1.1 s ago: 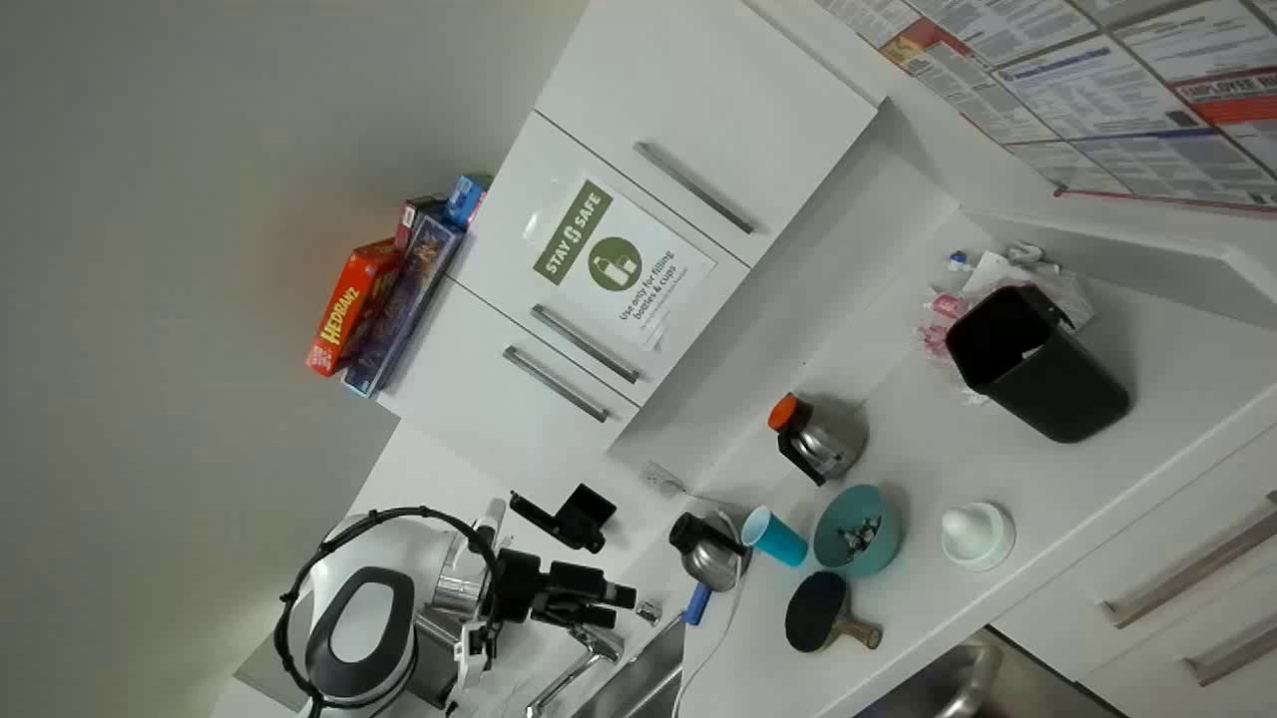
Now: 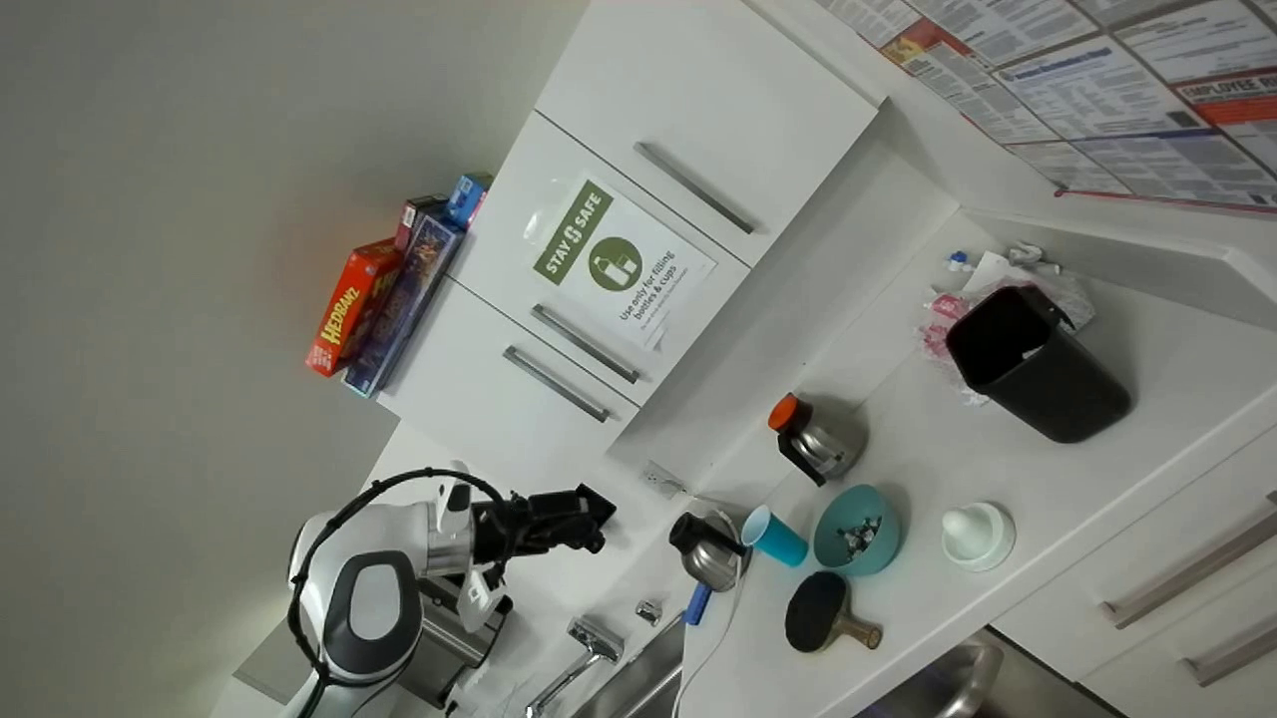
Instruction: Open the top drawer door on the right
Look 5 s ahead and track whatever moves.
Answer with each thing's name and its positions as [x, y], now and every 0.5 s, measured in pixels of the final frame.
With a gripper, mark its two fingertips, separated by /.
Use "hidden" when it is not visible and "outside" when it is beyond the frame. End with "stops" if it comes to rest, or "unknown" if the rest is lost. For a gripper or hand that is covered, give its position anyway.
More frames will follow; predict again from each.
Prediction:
gripper: [601, 506]/[582, 532] [574, 420]/[553, 448] [575, 409]/[553, 437] [583, 388]/[562, 416] [589, 360]/[565, 388] [587, 342]/[564, 371] [593, 345]/[569, 375] [597, 346]/[573, 376] [599, 346]/[582, 367] [598, 348]/[594, 353] [597, 347]/[593, 353]

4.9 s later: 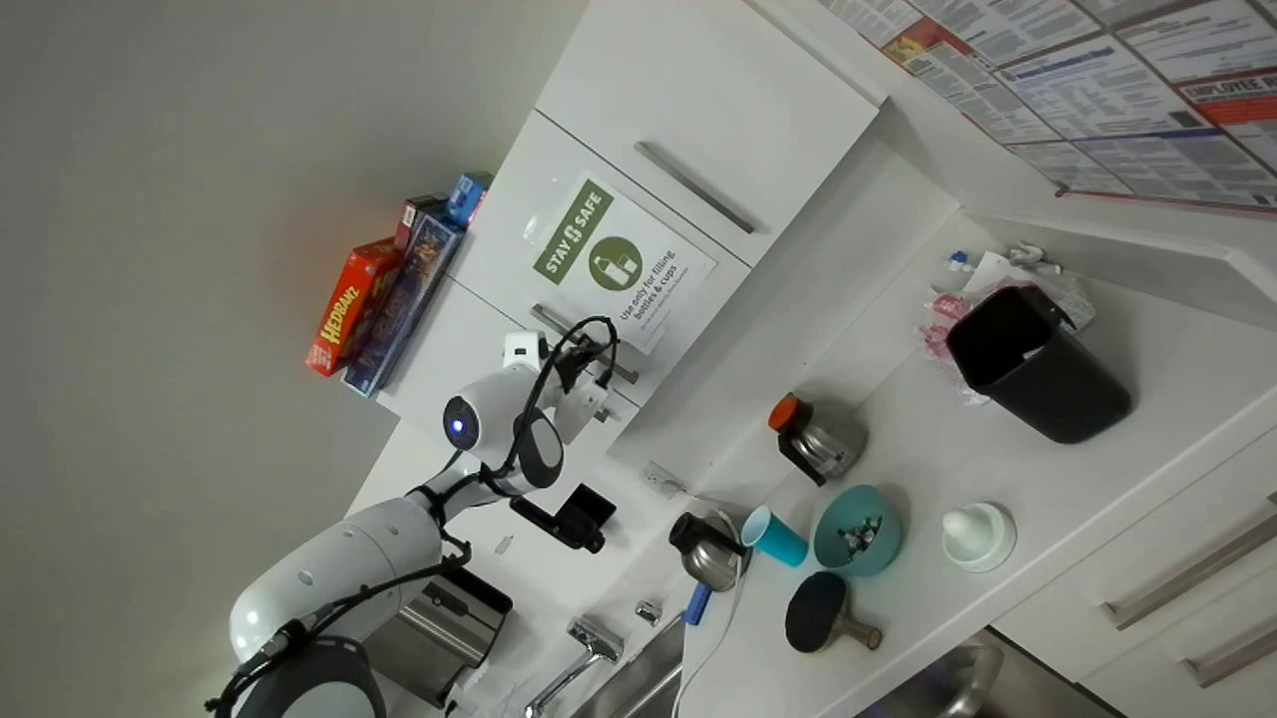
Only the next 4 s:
white cabinet door with green sign: [591, 263] [588, 266] [584, 269] [583, 269] [583, 267] [583, 265] [586, 258] [594, 243] [601, 229]
gripper: [597, 347]/[593, 353] [595, 352]/[591, 358] [595, 356]/[590, 363] [599, 352]/[594, 359] [601, 350]/[595, 358] [607, 342]/[578, 362] [616, 321]/[568, 351] [559, 325]/[531, 359] [462, 422]/[453, 451]

